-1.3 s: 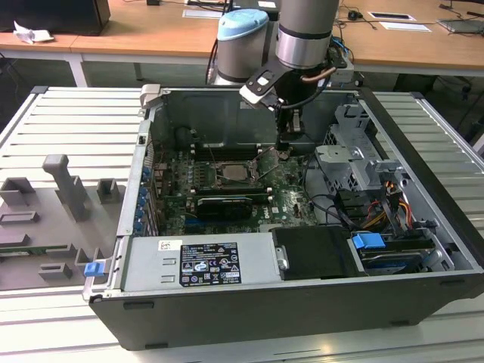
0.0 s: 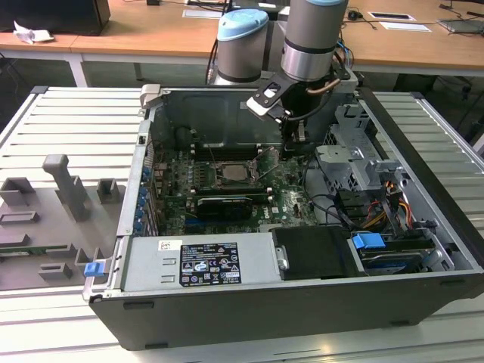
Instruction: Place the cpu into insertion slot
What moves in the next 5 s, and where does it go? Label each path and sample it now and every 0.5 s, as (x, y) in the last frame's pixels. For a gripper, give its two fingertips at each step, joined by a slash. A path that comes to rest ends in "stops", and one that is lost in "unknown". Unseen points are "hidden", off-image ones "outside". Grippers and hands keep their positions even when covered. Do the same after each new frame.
gripper: (285, 159)/(285, 158) (283, 159)/(283, 159) (281, 159)/(281, 159) (279, 159)/(279, 159) (278, 159)/(278, 159) (277, 159)/(277, 159) stops

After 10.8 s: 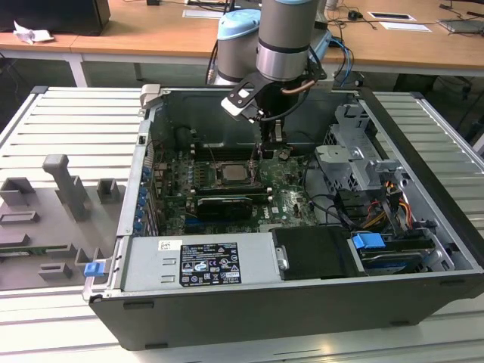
metal CPU socket retention frame: (254, 161) (254, 161) (254, 161) (253, 161) (250, 163) (246, 165) (242, 168) (238, 171) stops
gripper: (266, 159)/(266, 159) (266, 159)/(266, 159) (266, 159)/(266, 159) (264, 159)/(264, 159) (261, 159)/(261, 159) (261, 159)/(261, 159) (260, 160)/(260, 159) (260, 160)/(260, 159) (258, 160)/(258, 159) (255, 160)/(255, 160) (253, 161)/(253, 161)

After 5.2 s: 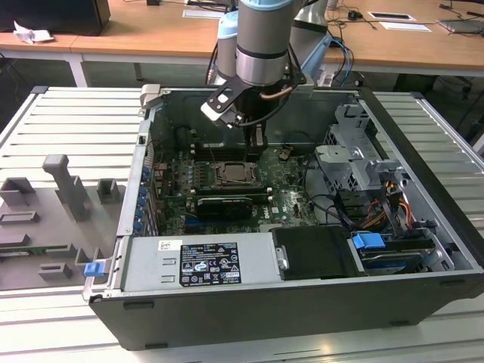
gripper: (251, 162)/(251, 162) (244, 164)/(244, 164) (239, 165)/(239, 165) (235, 166)/(235, 166) (232, 168)/(232, 167) (231, 168)/(231, 168) (231, 168)/(231, 168) (231, 165)/(231, 165) (231, 157)/(231, 156) stops

